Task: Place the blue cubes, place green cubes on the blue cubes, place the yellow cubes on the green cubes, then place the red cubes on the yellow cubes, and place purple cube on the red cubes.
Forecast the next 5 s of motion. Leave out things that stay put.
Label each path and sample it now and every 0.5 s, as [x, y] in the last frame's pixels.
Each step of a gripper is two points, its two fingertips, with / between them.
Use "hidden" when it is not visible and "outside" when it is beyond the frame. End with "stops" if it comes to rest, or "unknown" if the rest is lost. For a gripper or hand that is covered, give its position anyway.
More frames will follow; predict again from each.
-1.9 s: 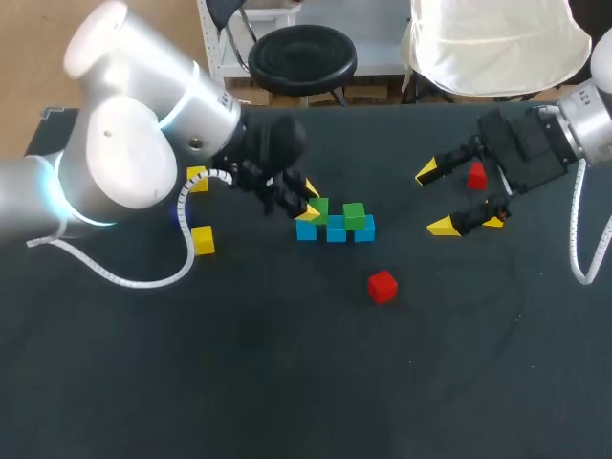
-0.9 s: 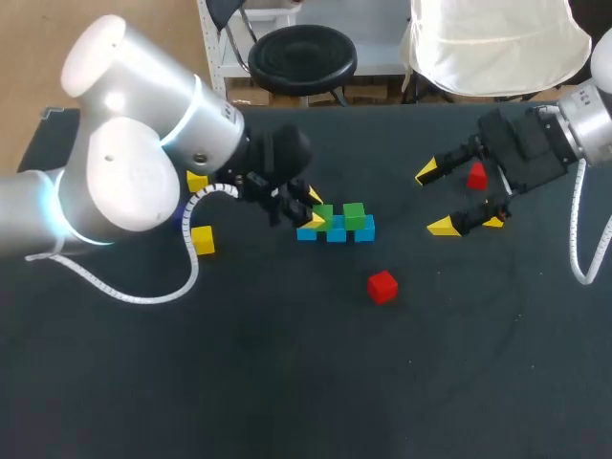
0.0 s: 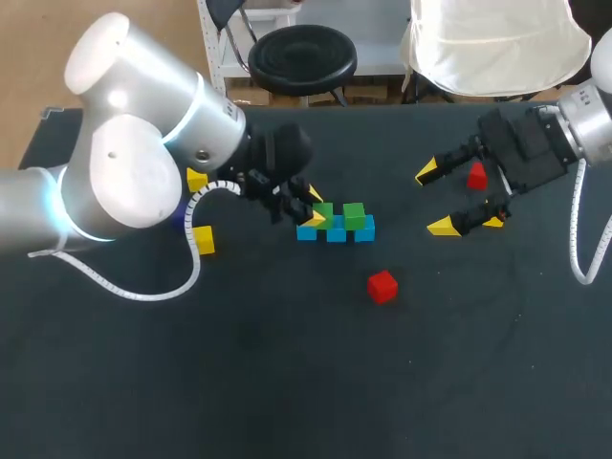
robot's left gripper: [318, 205]/[320, 219] [318, 204]/[320, 219] [316, 206]/[318, 220] [315, 204]/[317, 219] [315, 203]/[317, 218] [316, 202]/[318, 218] [316, 188]/[322, 229] [311, 171]/[313, 216] [291, 167]/[294, 211] [288, 164]/[291, 207] [261, 176]/[262, 221]

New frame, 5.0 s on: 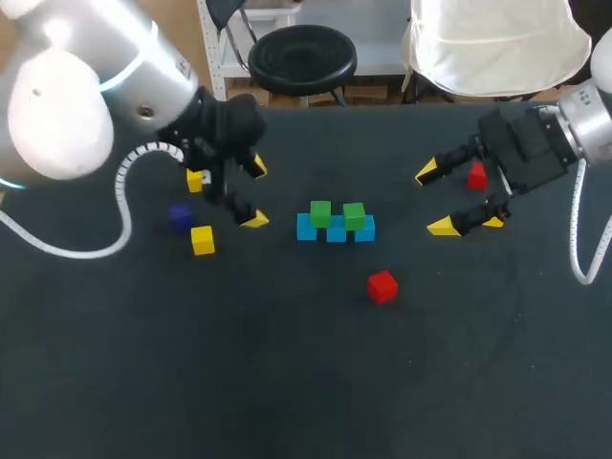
robot's left gripper: [261, 176]/[262, 221] [244, 186]/[240, 226] [244, 186]/[240, 227] [244, 186]/[240, 227] [225, 199]/[222, 239] [202, 244]/[203, 291] [199, 231]/[201, 280] [218, 221]/[221, 267] [203, 224]/[208, 267] [204, 246]/[206, 265] [199, 223]/[206, 255]

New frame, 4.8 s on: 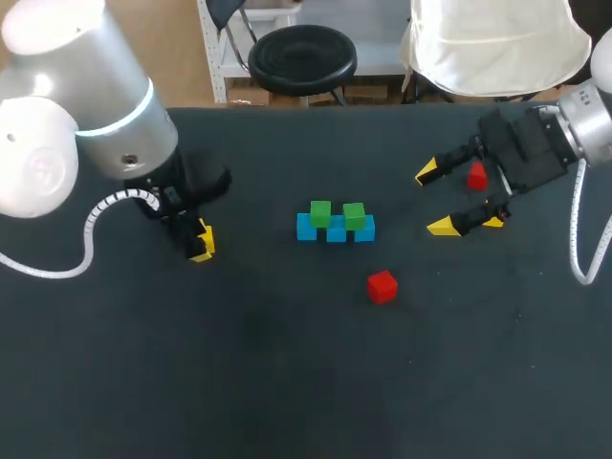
yellow cube: [203, 240] [203, 240] [203, 240] [203, 240] [203, 240] [209, 236] [223, 258] [241, 285] [265, 297] [271, 298] [271, 298]
robot's left gripper: [200, 235]/[203, 256] [208, 212]/[217, 252] [210, 205]/[217, 246] [203, 208]/[210, 248] [194, 213]/[202, 253] [203, 230]/[205, 245] [223, 251]/[225, 267] [239, 282]/[239, 300] [261, 277]/[260, 313] [221, 247]/[236, 290] [205, 252]/[225, 295]

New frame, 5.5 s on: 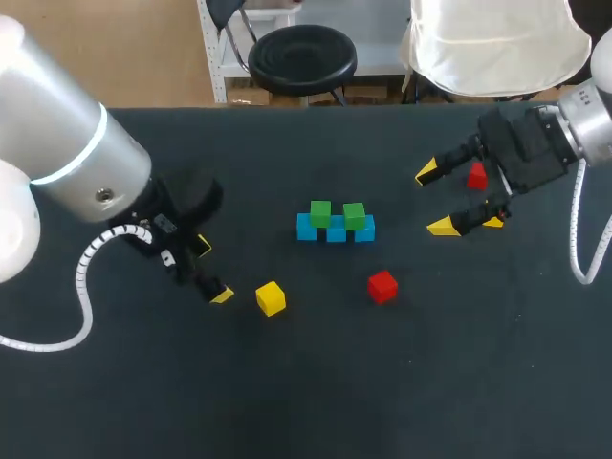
robot's left gripper: [205, 253]/[225, 295] [251, 304]/[272, 351] [243, 298]/[268, 339] [254, 289]/[278, 329] [262, 297]/[290, 340] [265, 291]/[293, 331] [263, 292]/[293, 331] [253, 290]/[284, 328] [256, 283]/[286, 319] [254, 288]/[284, 324] [262, 292]/[280, 314]

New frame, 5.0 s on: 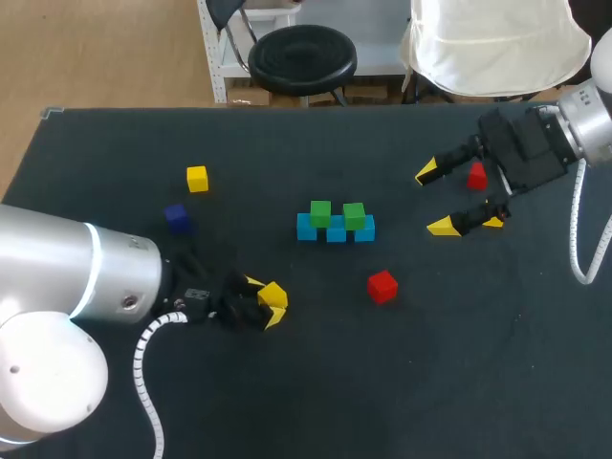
yellow cube: [273, 299] [286, 301] [297, 303] stops
robot's left gripper: [262, 292]/[280, 314] [270, 294]/[279, 307] [292, 291]/[293, 307] [286, 268]/[294, 308] [265, 284]/[291, 324] [270, 287]/[300, 327] [275, 287]/[304, 326] [281, 291]/[305, 323] [285, 291]/[306, 319] [279, 289]/[303, 320] [282, 294]/[301, 318]

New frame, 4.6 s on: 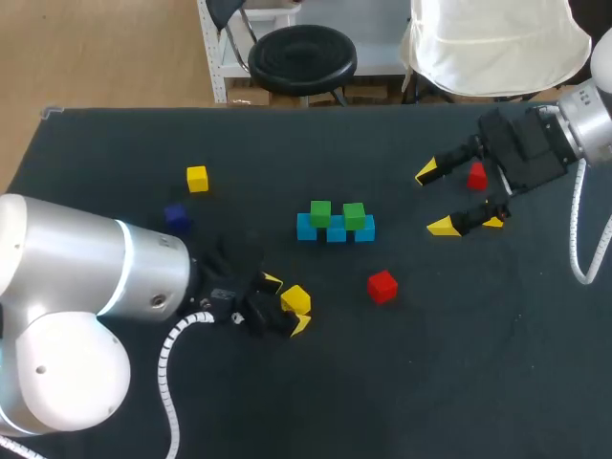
yellow cube: [295, 302] [298, 303] [304, 303] [312, 290] [314, 281] [315, 279] [318, 259] [321, 234] [325, 213] [328, 212] [330, 209]
robot's left gripper: [278, 289]/[304, 321] [283, 294]/[300, 316] [295, 300]/[304, 314] [303, 281]/[308, 297] [305, 270]/[309, 285] [306, 269]/[309, 285] [305, 262]/[309, 278] [309, 219]/[310, 236] [319, 202]/[319, 218] stops

